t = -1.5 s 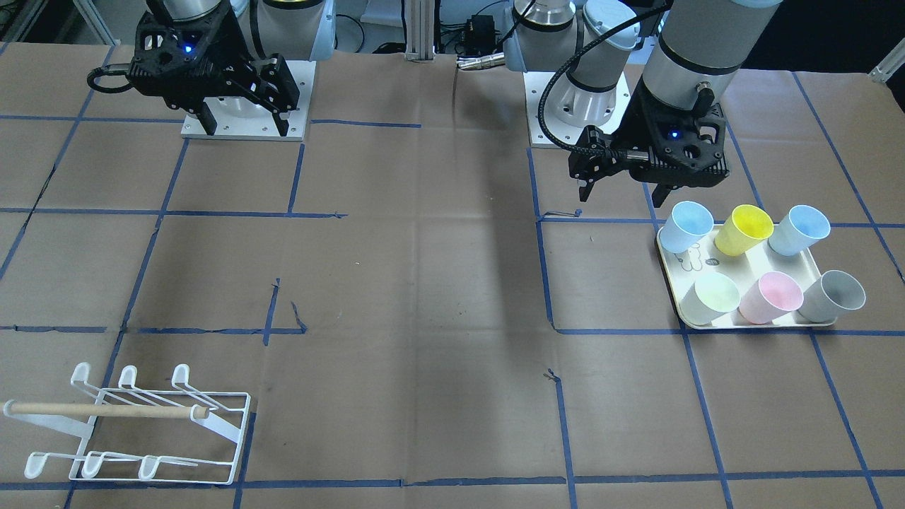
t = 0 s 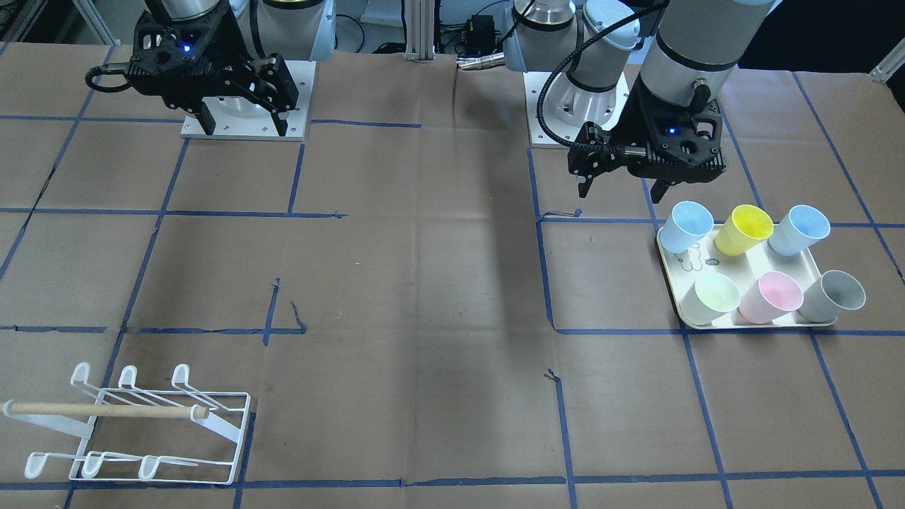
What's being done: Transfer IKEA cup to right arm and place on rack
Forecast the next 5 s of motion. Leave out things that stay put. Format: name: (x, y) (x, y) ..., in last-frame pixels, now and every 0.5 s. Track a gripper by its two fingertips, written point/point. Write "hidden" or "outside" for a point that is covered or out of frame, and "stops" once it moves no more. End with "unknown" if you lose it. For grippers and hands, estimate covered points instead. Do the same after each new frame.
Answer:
robot's left gripper: (650, 199)/(584, 195) (657, 200)/(592, 196) (739, 211)/(675, 210) (797, 218)/(736, 216) (799, 250)/(742, 248) (775, 274)/(720, 272) (746, 286)/(694, 285) (724, 292)/(675, 291) (717, 289)/(669, 287) (717, 290)/(674, 289) (700, 292)/(690, 292)
robot's right gripper: (282, 132)/(216, 131) (282, 132)/(216, 131) (282, 132)/(217, 131) (286, 136)/(221, 136) (281, 185)/(219, 182) (297, 192)/(244, 196) (346, 178)/(306, 187) (360, 182)/(328, 189) (371, 176)/(341, 189) (366, 179)/(343, 188) (366, 204)/(346, 211)

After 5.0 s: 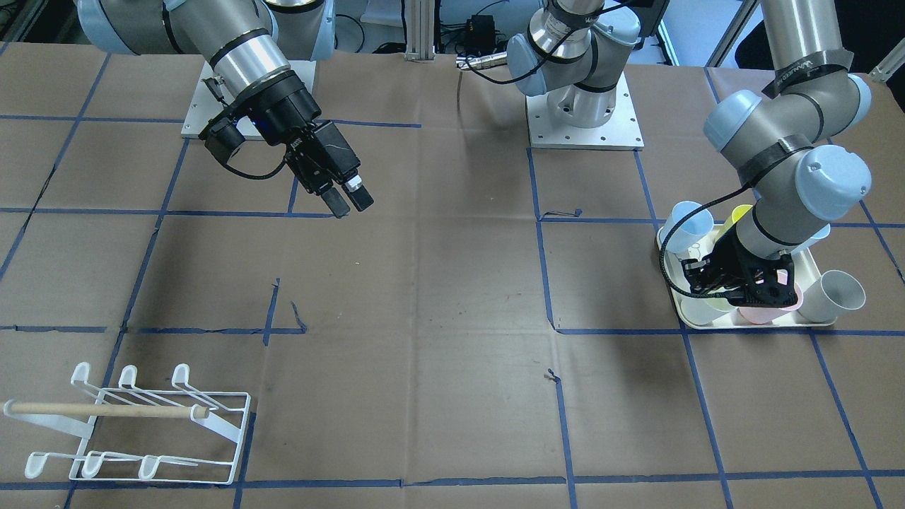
white cup: (710, 297) (748, 286) (785, 274) (745, 290) (661, 323) (577, 355) (515, 330) (463, 279) (421, 241) (411, 234) (410, 233)
robot's left gripper: (699, 292)/(691, 292) (722, 285)/(721, 285) (776, 258)/(775, 257) (761, 272)/(759, 272) (675, 320)/(674, 319) (572, 328)/(570, 326) (497, 291)/(496, 289) (441, 235)/(440, 234) (423, 211)/(422, 209) (415, 205)/(414, 204) (414, 204)/(413, 203)
robot's right gripper: (366, 205)/(346, 212) (363, 199)/(347, 215) (356, 182)/(347, 204) (365, 180)/(364, 197) (365, 180)/(364, 197) (364, 182)/(362, 198) (363, 184)/(362, 199) (357, 194)/(359, 206) (360, 208)/(363, 216) (373, 215)/(374, 221) (388, 227)/(387, 231)

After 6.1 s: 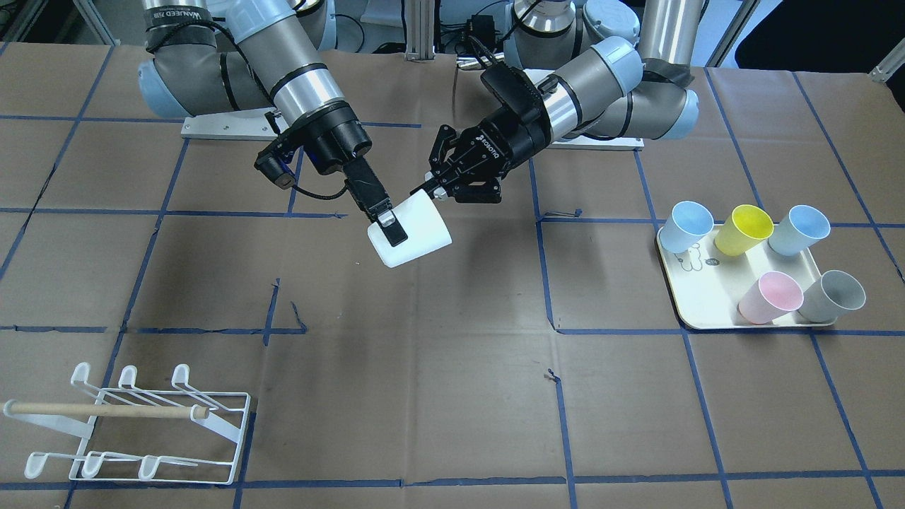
white cup: (410, 230) (411, 230) (411, 230) (409, 232) (349, 269) (257, 329) (164, 391) (121, 445) (98, 481) (117, 478) (137, 474)
robot's left gripper: (414, 202)/(413, 201) (414, 202)/(413, 199) (422, 209)/(409, 192) (456, 226)/(418, 179) (544, 260)/(493, 214) (631, 323)/(565, 286) (689, 355)/(615, 334) (689, 309)/(613, 298) (659, 197)/(595, 196) (662, 149)/(600, 153) (723, 132)/(664, 138)
robot's right gripper: (399, 240)/(397, 241) (405, 243)/(402, 243) (405, 243)/(403, 243) (404, 244)/(401, 245) (351, 279)/(341, 283) (259, 321)/(230, 332) (184, 392)/(128, 404) (118, 471)/(48, 483) (124, 492)/(57, 503) (148, 484)/(89, 493) (158, 479)/(94, 488)

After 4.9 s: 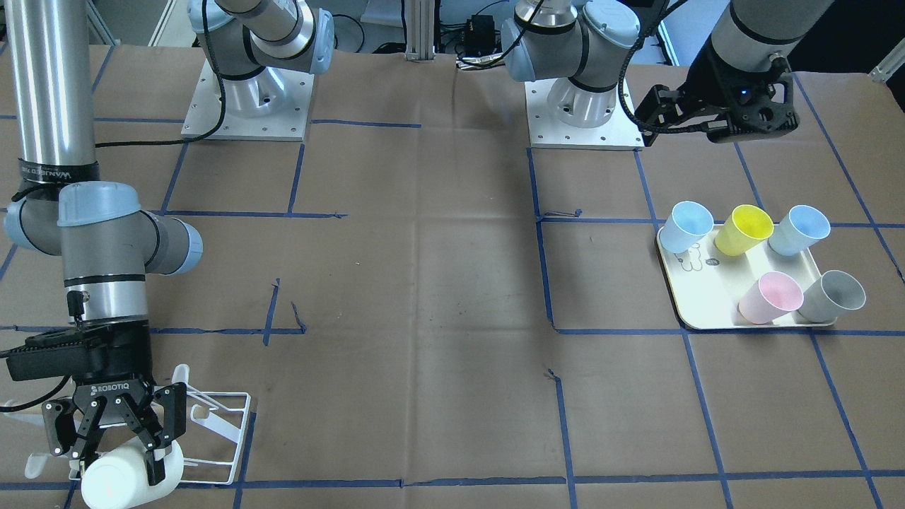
white cup: (131, 475) (153, 472) (163, 471) stops
light blue cup: (686, 226) (686, 226) (686, 226) (686, 226) (686, 226) (686, 226) (686, 226) (705, 231) (729, 237) (757, 246) (769, 272)
robot's left gripper: (709, 135)/(649, 142) (742, 126)/(688, 130) (735, 145)/(684, 146) (719, 185)/(671, 185) (704, 209)/(659, 207) (690, 217)/(646, 215) (691, 222)/(651, 221) (681, 228)/(679, 228) (708, 232)/(707, 232) (767, 218)/(766, 218) (782, 245)/(780, 245)
robot's right gripper: (154, 482)/(95, 490) (163, 474)/(87, 483) (154, 470)/(74, 480) (157, 425)/(62, 442) (204, 328)/(122, 351) (309, 273)/(259, 302) (334, 243)/(322, 266) (332, 232)/(337, 253) stops

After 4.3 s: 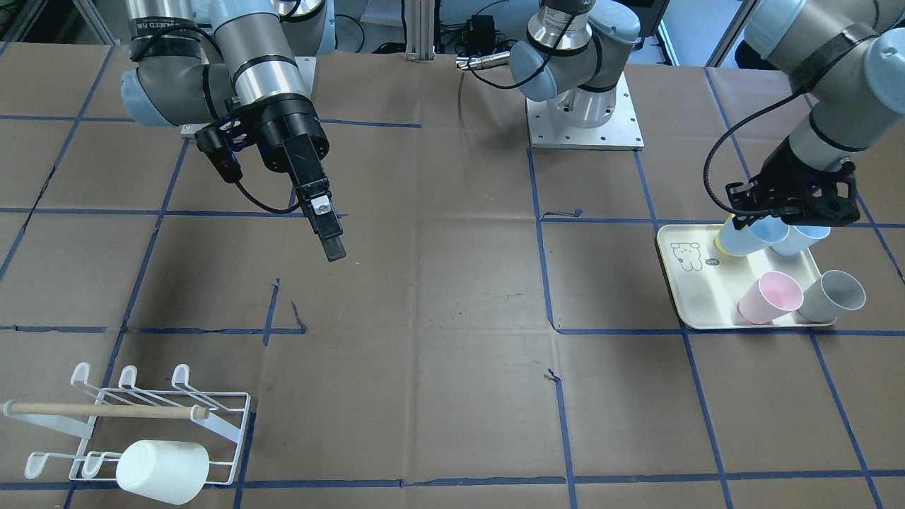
light blue cup: (752, 235) (764, 261) (753, 284) (662, 298) (571, 311) (497, 313) (469, 284) (447, 260) stops
robot's left gripper: (739, 225)/(737, 225) (792, 227)/(790, 227) (747, 276)/(745, 275) (679, 326)/(677, 324) (570, 325)/(568, 324) (487, 274)/(486, 273) (449, 236)/(448, 235) (446, 231)/(445, 230) stops
robot's right gripper: (333, 237)/(338, 257) (332, 239)/(338, 258) (332, 238)/(338, 258) (332, 238)/(338, 258) (332, 238)/(338, 258) (334, 235)/(339, 255) (346, 234)/(350, 253) (358, 247)/(362, 255) (376, 246)/(380, 249) (395, 247)/(400, 246) (413, 258)/(415, 255)

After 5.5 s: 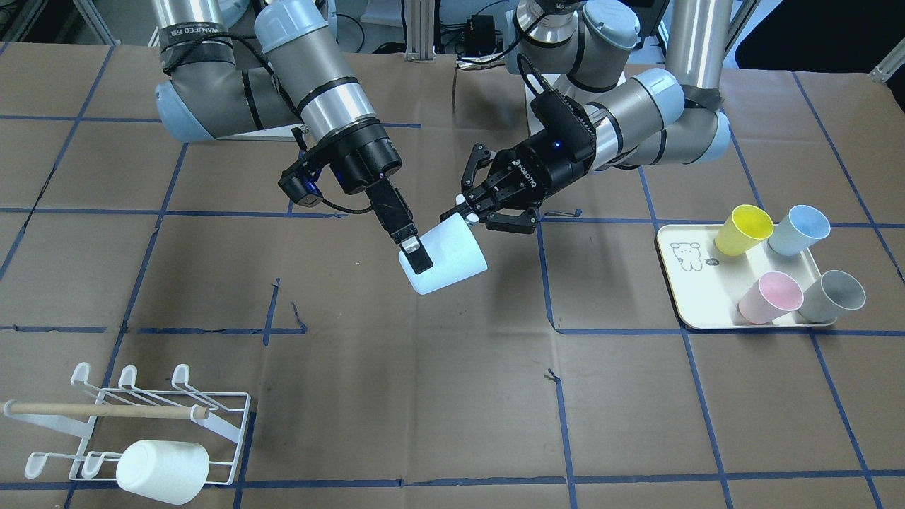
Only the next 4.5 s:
light blue cup: (443, 255) (443, 253) (443, 252) (443, 252) (443, 252) (433, 264) (319, 307) (203, 351) (98, 401) (16, 467)
robot's left gripper: (443, 226)/(442, 224) (442, 225)/(441, 223) (442, 223)/(441, 221) (444, 225)/(439, 218) (467, 241)/(433, 189) (530, 260)/(484, 203) (596, 304)/(542, 245) (653, 377)/(589, 324) (663, 372)/(591, 349) (664, 262)/(594, 253)
robot's right gripper: (425, 269)/(425, 263) (431, 275)/(430, 269) (435, 277)/(434, 272) (435, 277)/(434, 272) (435, 277)/(434, 272) (424, 291)/(423, 287) (345, 336)/(333, 337) (247, 368)/(205, 377) (116, 416)/(51, 423) (22, 489)/outside

